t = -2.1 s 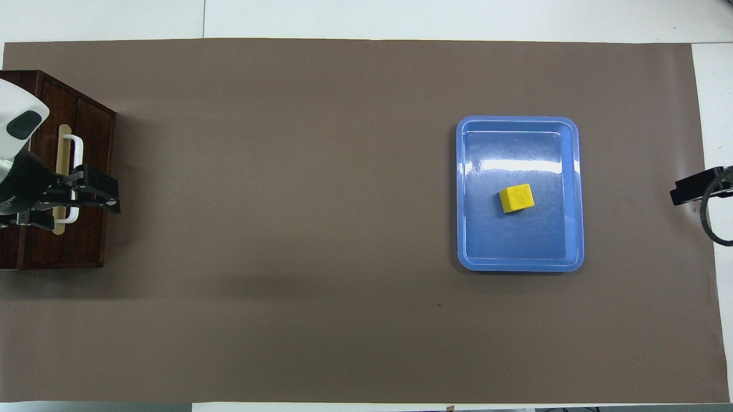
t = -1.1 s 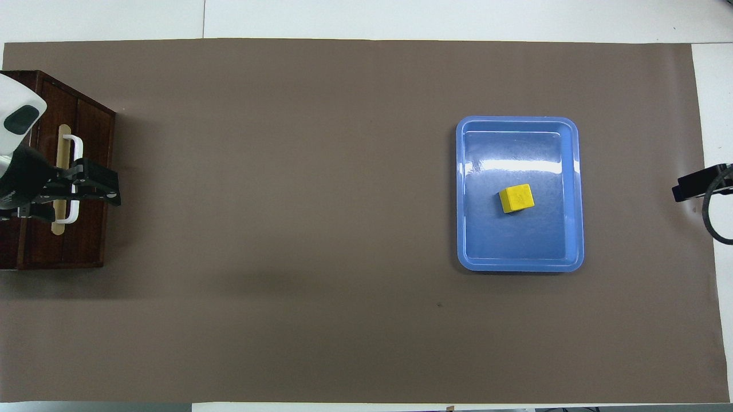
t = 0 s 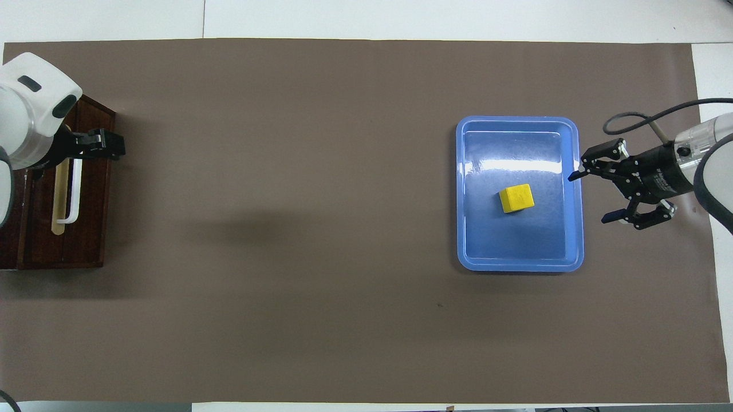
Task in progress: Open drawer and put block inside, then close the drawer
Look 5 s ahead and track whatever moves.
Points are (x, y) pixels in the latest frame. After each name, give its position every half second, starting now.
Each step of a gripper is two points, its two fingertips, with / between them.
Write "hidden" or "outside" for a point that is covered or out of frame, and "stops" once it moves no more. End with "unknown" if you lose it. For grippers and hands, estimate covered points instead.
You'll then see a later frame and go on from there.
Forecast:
yellow block: (517, 198) (517, 198) (517, 198) (517, 198) (517, 198) (517, 198) (517, 199) (496, 161) (421, 149) (395, 151) (391, 152)
wooden drawer with white handle: (50, 176) (50, 176) (50, 176) (50, 176) (92, 173) stops
robot's left gripper: (110, 154)/(47, 161) (111, 160)/(56, 162) (117, 167)/(64, 168) (158, 171)/(108, 167) (206, 178)/(157, 172) (199, 153)/(143, 157) (235, 155)/(194, 192) (279, 153)/(263, 203) (324, 148)/(323, 198) (366, 139)/(375, 188) (375, 131)/(388, 180)
robot's right gripper: (604, 217)/(572, 179) (557, 212)/(541, 170) (539, 209)/(526, 169) (535, 212)/(521, 173) (532, 216)/(518, 178) (530, 214)/(518, 180) (525, 209)/(517, 187) (505, 171)/(498, 146) (430, 163)/(423, 135) (404, 165)/(399, 137) (400, 167)/(394, 139)

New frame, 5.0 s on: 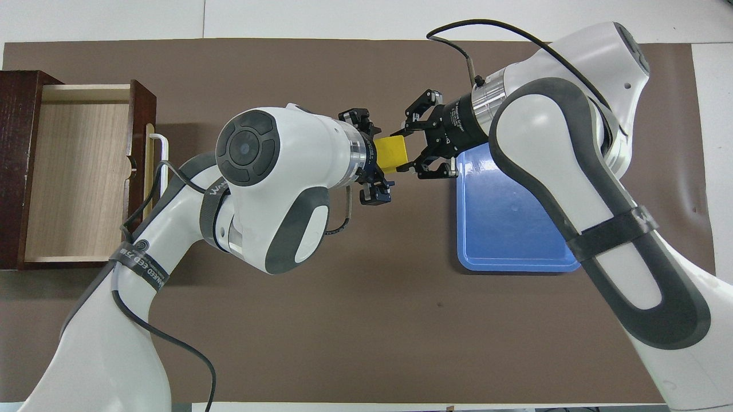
yellow block: (391, 152) (392, 152) (380, 153) (274, 154) (98, 145) (86, 168) (86, 173) hidden hidden hidden (82, 179)
robot's left gripper: (374, 132)/(387, 180) (382, 140)/(391, 171) (380, 145)/(387, 174) (271, 136)/(273, 168) (81, 130)/(80, 164) (81, 157)/(82, 191) (138, 136)/(136, 187) (144, 151)/(142, 198) (144, 151)/(142, 198) (144, 151)/(142, 198) (133, 150)/(130, 196)
robot's right gripper: (400, 167)/(394, 139) (400, 168)/(394, 139) (400, 170)/(394, 139) (421, 167)/(412, 118) (521, 168)/(493, 123) (632, 168)/(579, 148) (730, 168)/(668, 170) outside/(676, 183) outside/(673, 185) outside/(669, 188) outside/(669, 188)

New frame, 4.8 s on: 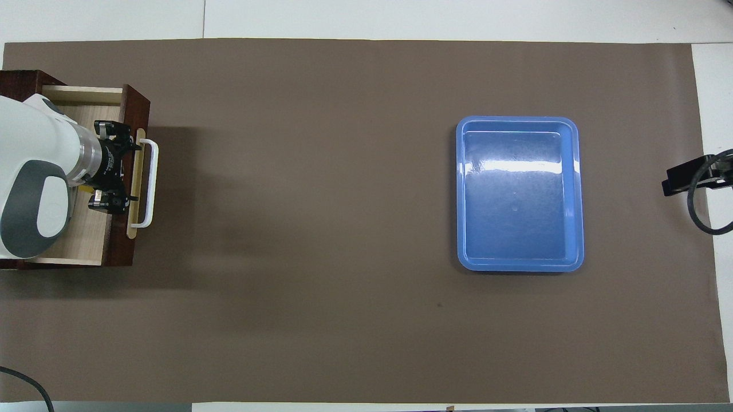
yellow block: (82, 179) hidden hidden hidden (60, 177) (60, 177) (60, 177) hidden hidden hidden hidden
wooden drawer with white handle: (85, 175) (85, 175) (83, 175) (76, 176) (71, 176) (71, 176) (71, 176) (63, 176) (54, 176) stops
robot's left gripper: (132, 150)/(130, 197) (208, 151)/(197, 198) (180, 147)/(170, 194) (138, 143)/(125, 190) (138, 143)/(125, 190) (138, 143)/(125, 190) (114, 144)/(99, 190) (108, 143)/(89, 188) (63, 147)/(36, 188) (101, 145)/(69, 183) (100, 135)/(48, 166)

